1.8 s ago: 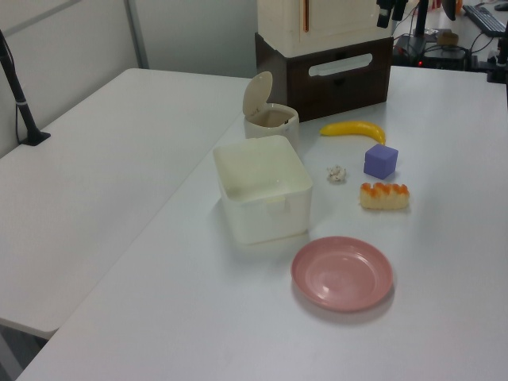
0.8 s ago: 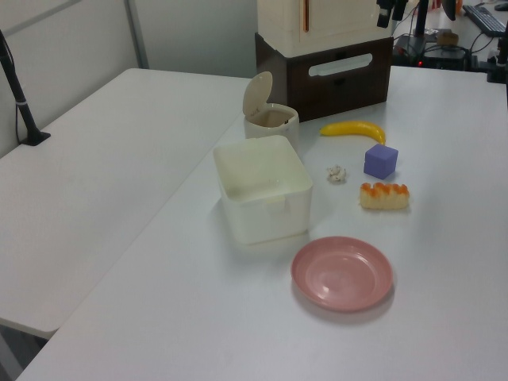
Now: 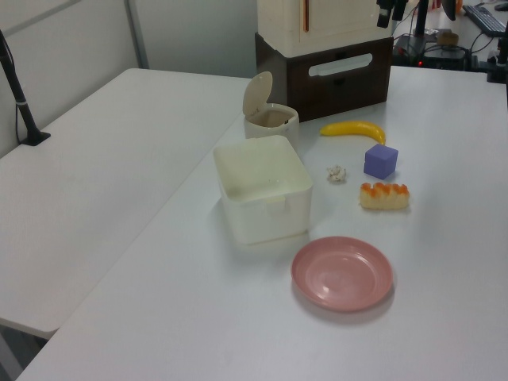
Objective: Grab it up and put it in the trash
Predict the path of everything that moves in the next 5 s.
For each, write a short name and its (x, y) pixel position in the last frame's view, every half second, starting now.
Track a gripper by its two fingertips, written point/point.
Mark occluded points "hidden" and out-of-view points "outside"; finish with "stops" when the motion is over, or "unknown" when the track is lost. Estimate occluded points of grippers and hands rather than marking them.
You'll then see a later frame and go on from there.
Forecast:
gripper: (397, 20)/(382, 27) (397, 20)/(382, 27) (397, 20)/(382, 27) (397, 20)/(382, 27) (397, 20)/(382, 27) (397, 40)/(383, 52) (385, 79)/(373, 96) (372, 106)/(365, 126) (362, 124)/(360, 145) (357, 143)/(356, 164) (345, 158)/(346, 179)

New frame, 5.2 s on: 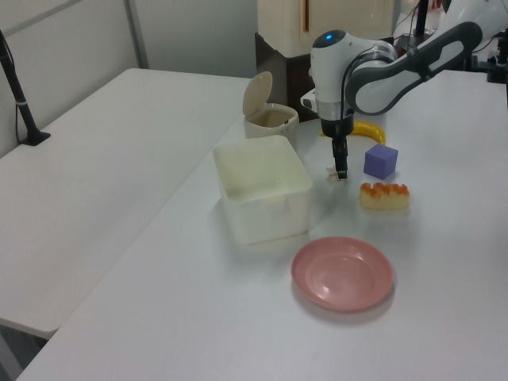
crumpled white paper ball: (337, 174) (335, 173) (332, 171) (331, 170) (330, 169) (327, 167) (325, 164) (317, 143) (302, 112) (295, 107) (278, 102)
gripper: (342, 156)/(343, 177) (344, 164)/(346, 181) (345, 174)/(345, 176) (344, 167)/(345, 178) (341, 157)/(342, 176) (338, 161)/(339, 170) (337, 164)/(337, 166) (327, 147)/(327, 149) (315, 113)/(314, 115) (306, 110)/(305, 111) (291, 103)/(290, 105)

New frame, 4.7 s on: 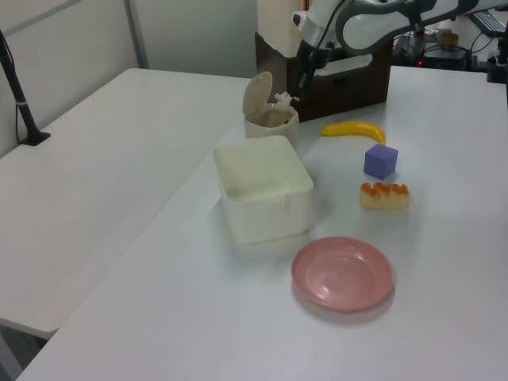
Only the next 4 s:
crumpled white paper ball: (284, 100) (271, 103) hidden hidden hidden hidden hidden hidden hidden
gripper: (295, 104)/(294, 106) (282, 107)/(281, 109) (279, 111)/(277, 113) (285, 101)/(274, 115) (302, 68)/(287, 81) (379, 27)/(363, 43) (401, 15)/(385, 28) (415, 10)/(395, 19) (415, 9)/(395, 18)

